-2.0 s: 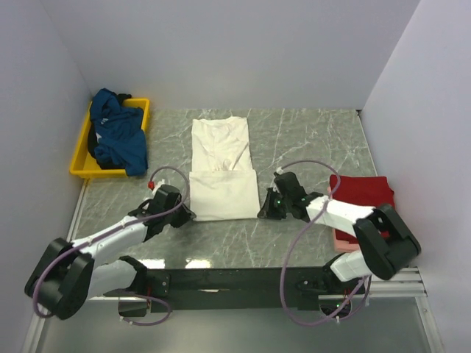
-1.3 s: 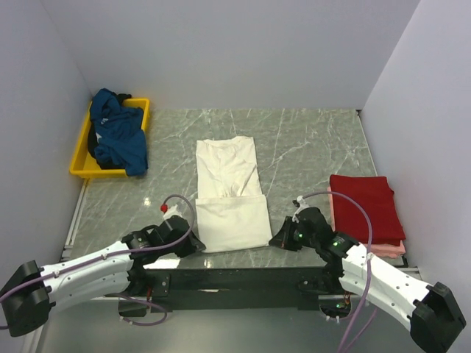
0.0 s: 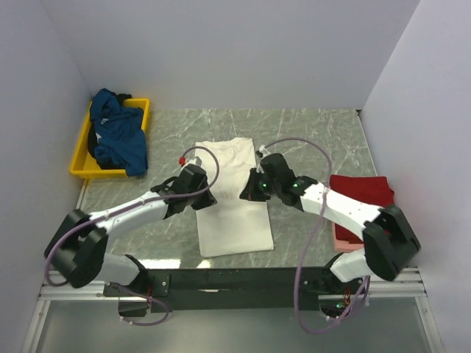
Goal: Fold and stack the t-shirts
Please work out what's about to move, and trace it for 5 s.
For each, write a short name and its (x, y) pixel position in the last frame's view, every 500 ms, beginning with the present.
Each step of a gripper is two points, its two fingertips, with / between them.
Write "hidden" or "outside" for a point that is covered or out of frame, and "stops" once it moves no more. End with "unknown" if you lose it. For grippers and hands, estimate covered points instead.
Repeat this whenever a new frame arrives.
white t-shirt: (231, 198) (231, 198) (231, 198) (231, 198) (231, 198) (231, 198) (231, 198) (231, 198) (232, 202) (228, 187) (228, 178)
robot's left gripper: (216, 201)/(216, 201) (215, 201)/(215, 201) (214, 201)/(214, 201) (209, 200)/(211, 199) (192, 213)/(200, 208) (199, 255)/(208, 251) (203, 257)/(211, 253) (205, 253)/(205, 253) (207, 251)/(207, 251) (195, 208)/(195, 208) (194, 164)/(194, 164)
robot's right gripper: (240, 196)/(240, 196) (234, 205)/(234, 205) (243, 200)/(243, 200) (256, 194)/(256, 194) (270, 208)/(274, 210) (268, 241)/(275, 243) (267, 243)/(272, 244) (270, 244)/(270, 244) (274, 248)/(274, 248) (266, 206)/(266, 206) (256, 158)/(256, 158)

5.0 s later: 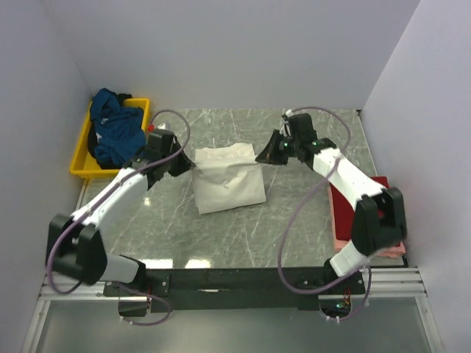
white t-shirt: (228, 179) (225, 165) (224, 165) (224, 165) (225, 165) stops
robot's left gripper: (194, 165)/(194, 165) (192, 147)/(198, 143) (193, 148)/(195, 147) (218, 181)/(218, 181) (215, 190)/(215, 190) (208, 185)/(208, 185) (207, 184)/(207, 184) (204, 180)/(204, 180) (231, 175)/(231, 175) (235, 182)/(235, 182) (234, 182)/(234, 182)
robot's right gripper: (257, 160)/(257, 160) (247, 141)/(251, 144) (258, 149)/(264, 154) (228, 179)/(230, 180) (243, 187)/(244, 187) (252, 178)/(253, 178) (241, 164)/(242, 165) (248, 174)/(251, 176) (253, 160)/(263, 166) (250, 158)/(261, 163) (250, 162)/(250, 162)

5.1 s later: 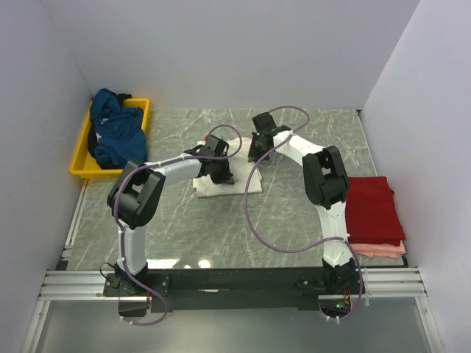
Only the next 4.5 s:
white t-shirt: (227, 168) (264, 163) (303, 161) (331, 168) (344, 172) (353, 174) (359, 174) (358, 202) stops
robot's left gripper: (233, 182)/(233, 182) (230, 168)/(230, 168) (231, 170)/(231, 170) (234, 166)/(234, 166) (237, 164)/(237, 164) (237, 164)/(237, 164) (237, 163)/(237, 163) (241, 168)/(241, 168) (241, 173)/(241, 173) (226, 174)/(226, 174)
robot's right gripper: (252, 161)/(252, 161) (294, 161)/(294, 161) (335, 155)/(335, 155) (363, 158)/(363, 158) (375, 160)/(375, 160) (384, 157)/(384, 157) (389, 155)/(389, 155) (377, 179)/(383, 196) (351, 171)/(362, 190) (281, 168)/(299, 179)

